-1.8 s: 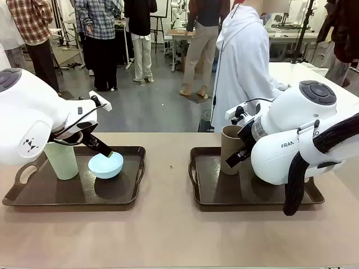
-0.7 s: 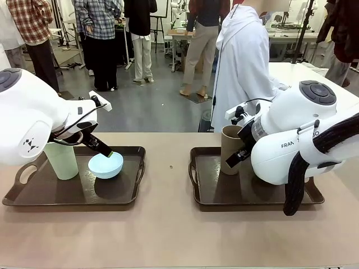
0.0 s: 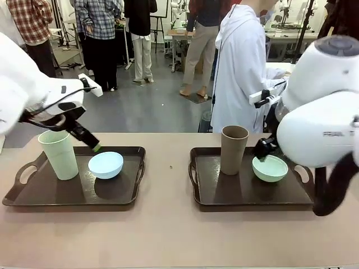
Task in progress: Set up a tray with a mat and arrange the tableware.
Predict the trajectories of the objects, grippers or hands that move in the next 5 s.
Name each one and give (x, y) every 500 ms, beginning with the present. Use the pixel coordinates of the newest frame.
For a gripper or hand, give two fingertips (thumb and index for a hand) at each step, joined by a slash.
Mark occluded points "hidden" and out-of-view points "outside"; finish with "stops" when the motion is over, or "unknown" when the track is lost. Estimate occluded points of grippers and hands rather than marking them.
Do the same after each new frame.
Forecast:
beige cloth mat: hidden hidden (276, 87) (248, 93) (219, 99) (168, 100) (125, 104) (94, 111) (85, 119) (89, 119) (86, 120)
hand on the left: outside (302, 82)/(303, 85) (287, 85)/(287, 89) (247, 89)/(248, 93) (208, 94)/(208, 98) (159, 93)/(155, 94) (124, 94)/(118, 94) (95, 100)/(88, 99) (81, 107)/(74, 106) (80, 109)/(72, 109) (75, 110)/(67, 110)
hand on the right: (288, 73)/(291, 76) (281, 71)/(283, 73) (279, 76)/(282, 80) (253, 83)/(256, 87) (227, 91)/(230, 95) (181, 95)/(184, 99) (136, 103)/(136, 108) (107, 112)/(106, 118) (104, 118)/(105, 124) (112, 115)/(115, 120) (112, 114)/(114, 119)
robot's left gripper: (97, 148)/(78, 134) (46, 171)/(29, 154) (56, 169)/(39, 153) (31, 162)/(23, 160) outside outside stops
robot's right gripper: (286, 147)/(260, 159) (324, 167)/(290, 181) (319, 164)/(286, 177) outside/(346, 167) outside outside outside stops

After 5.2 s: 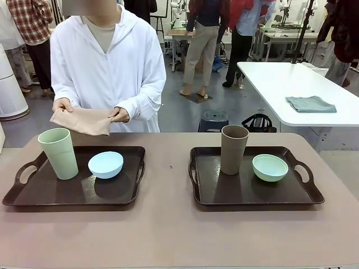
beige cloth mat: (82, 121) (79, 123) (85, 122) (94, 120) (97, 117) (99, 116) (109, 117) (108, 115) (109, 115) (112, 114) (113, 115)
hand on the left: (71, 111)/(63, 111) (68, 113)/(60, 114) (74, 112)/(66, 113) (83, 110)/(75, 110) (90, 101)/(82, 101) (99, 95)/(91, 95) (115, 95)/(109, 99) (116, 91)/(111, 95) (110, 93)/(103, 95) (107, 93)/(100, 95) (96, 93)/(89, 95)
hand on the right: (109, 116)/(111, 120) (105, 118)/(107, 123) (110, 116)/(112, 121) (117, 113)/(120, 118) (122, 111)/(123, 117) (120, 104)/(117, 115) (112, 88)/(110, 103) (114, 89)/(109, 99) (118, 91)/(108, 97) (122, 90)/(111, 96) (129, 92)/(120, 98)
robot's left gripper: outside outside outside outside outside outside outside outside outside outside/(8, 121) outside/(16, 126)
robot's right gripper: outside outside outside outside outside outside (336, 125)/(305, 108) (322, 126)/(292, 109) (303, 127)/(270, 117) (240, 115)/(206, 108) (208, 118)/(179, 112)

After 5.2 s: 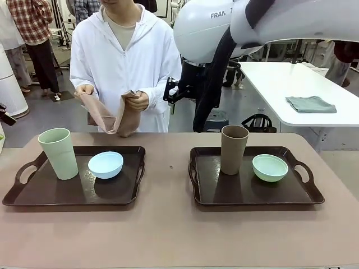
beige cloth mat: (112, 116) (112, 112) (110, 110) (108, 113) (112, 115) (114, 116) (115, 115) (115, 108) stops
hand on the left: (89, 94)/(82, 95) (71, 90)/(64, 91) (61, 80)/(56, 82) (68, 69)/(63, 72) (91, 68)/(89, 72) (94, 76)/(93, 80) (97, 81)/(96, 85) (96, 78)/(95, 83) (99, 77)/(97, 82) (104, 80)/(100, 84) (104, 80)/(99, 85)
hand on the right: (134, 93)/(126, 99) (153, 96)/(147, 102) (163, 96)/(159, 102) outside (121, 94)/(116, 99) outside outside outside outside outside outside
robot's left gripper: (1, 140)/(15, 125) (2, 140)/(16, 125) (16, 145)/(29, 130) (30, 152)/(42, 137) (36, 154)/(46, 140) (38, 155)/(49, 140) (45, 159)/(55, 146) (47, 163)/(58, 149) (53, 170)/(65, 155) (55, 172)/(68, 157) (61, 173)/(74, 159)
robot's right gripper: (203, 118)/(174, 113) (204, 116)/(175, 111) (178, 135)/(149, 132) (154, 140)/(125, 138) (147, 142)/(119, 141) (143, 152)/(115, 152) (138, 153)/(111, 152) (135, 157)/(108, 157) (133, 160)/(107, 159) stops

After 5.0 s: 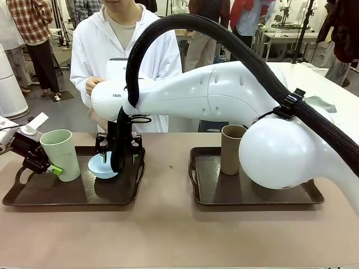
light green cup: (61, 155) (61, 154) (61, 154) (59, 151) (55, 133) (47, 107) (42, 103) stops
light blue bowl: (105, 165) (105, 165) (105, 165) (106, 161) (115, 151) (121, 138) (118, 132) stops
beige cloth mat: (113, 108) (113, 109) (112, 109) (113, 107) (111, 103) (100, 95) (93, 101) (83, 133) (77, 162) (76, 184) (76, 183)
hand on the left: (104, 80)/(99, 85) (103, 81)/(99, 86) (103, 82)/(99, 86) (97, 80)/(92, 84) (76, 73)/(69, 75) (51, 52)/(43, 52) (32, 57)/(24, 59) (15, 108)/(9, 114) (10, 143)/(4, 150) (13, 158)/(4, 165) (57, 142)/(46, 146)
hand on the right: outside outside outside outside outside outside outside (134, 149)/(141, 157) (135, 156)/(143, 167) (137, 168)/(147, 182) outside
robot's left gripper: (61, 173)/(74, 159) (71, 169)/(73, 166) (67, 170)/(73, 162) (63, 171)/(73, 159) (57, 155)/(67, 143) (52, 129)/(63, 116) (45, 130)/(56, 117) stops
robot's right gripper: (132, 163)/(106, 162) (122, 166)/(118, 166) (123, 166)/(118, 166) (122, 163)/(121, 163) (138, 148)/(137, 148) (145, 139)/(144, 139) (144, 136)/(142, 135) stops

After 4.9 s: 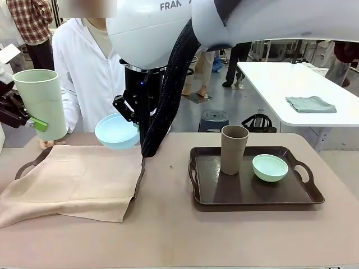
light green cup: (41, 104) (41, 104) (41, 104) (41, 104) (41, 104) (42, 106) (45, 117) (49, 128) (53, 138) (58, 146) (61, 152)
light blue bowl: (117, 131) (117, 131) (117, 131) (117, 131) (117, 131) (117, 132) (115, 137) (114, 143) (112, 149) (112, 157) (110, 160)
hand on the left: (56, 143)/(44, 147) (63, 137)/(54, 141) (63, 137)/(58, 141) (74, 135)/(65, 139) (100, 124)/(95, 129) outside outside outside outside outside outside
robot's left gripper: (47, 129)/(58, 116) (47, 129)/(58, 116) (47, 129)/(58, 116) (47, 129)/(58, 116) (47, 129)/(58, 116) (47, 129)/(58, 116) (53, 146)/(63, 133) (56, 157)/(66, 145) (56, 157)/(67, 146) (61, 168)/(72, 154) (63, 171)/(74, 158)
robot's right gripper: (142, 135)/(141, 135) (142, 135)/(141, 135) (142, 135)/(141, 135) (142, 135)/(141, 135) (142, 135)/(141, 135) (142, 135)/(141, 135) (140, 144)/(139, 143) (131, 151)/(130, 151) (130, 151)/(129, 151) (129, 160)/(128, 159) (127, 162)/(126, 162)

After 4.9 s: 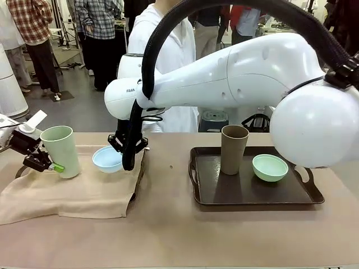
teal cloth mat: hidden hidden hidden (311, 104) (311, 104) (311, 104) (311, 103) (306, 105) (299, 110) (285, 109) (259, 111)
hand on the left: outside outside outside outside (321, 109)/(319, 114) (318, 108)/(315, 113) (318, 107)/(315, 112) (308, 108)/(305, 113) (295, 110)/(294, 114) outside (241, 99)/(241, 104)
hand on the right: outside outside outside outside (283, 90)/(286, 93) (291, 94)/(296, 96) outside (294, 95)/(298, 99) (295, 99)/(299, 103) outside outside
robot's left gripper: (63, 171)/(74, 158) (65, 172)/(75, 159) (62, 172)/(74, 157) (54, 168)/(65, 153) (38, 168)/(49, 152) (32, 136)/(31, 122) (61, 123)/(43, 110) (68, 121)/(50, 110) (66, 122)/(48, 111) (66, 122)/(48, 111) (59, 124)/(36, 120)
robot's right gripper: (127, 161)/(126, 161) (128, 166)/(127, 166) (140, 166)/(117, 164) (137, 156)/(117, 155) (148, 147)/(123, 145) (172, 140)/(142, 138) (198, 134)/(166, 132) (206, 133)/(173, 132) (205, 133)/(172, 132) (205, 133)/(172, 132) (270, 135)/(237, 128)

